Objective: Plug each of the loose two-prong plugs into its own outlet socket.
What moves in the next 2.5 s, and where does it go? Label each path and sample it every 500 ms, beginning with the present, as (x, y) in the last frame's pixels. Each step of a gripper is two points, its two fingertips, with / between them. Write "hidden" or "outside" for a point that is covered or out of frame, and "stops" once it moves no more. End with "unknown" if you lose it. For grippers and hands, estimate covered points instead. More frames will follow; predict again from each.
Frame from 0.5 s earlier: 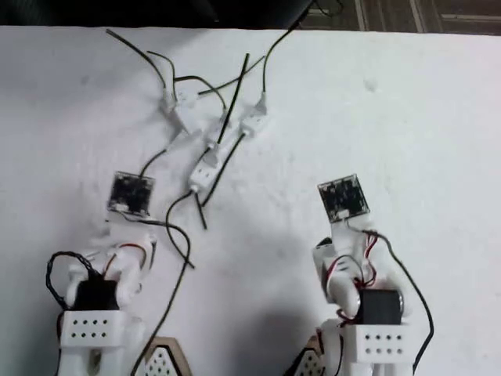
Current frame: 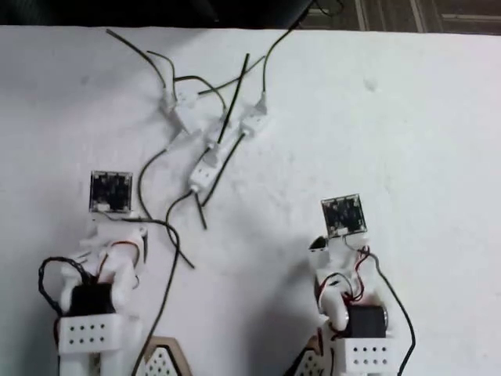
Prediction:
left gripper: (136, 238)/(125, 238) (138, 232)/(127, 232) (142, 252)/(131, 252) (144, 270)/(134, 269) (145, 275)/(135, 274) (145, 275)/(135, 274)
right gripper: (321, 238)/(333, 238) (320, 253)/(332, 252) (320, 262)/(331, 261) stops

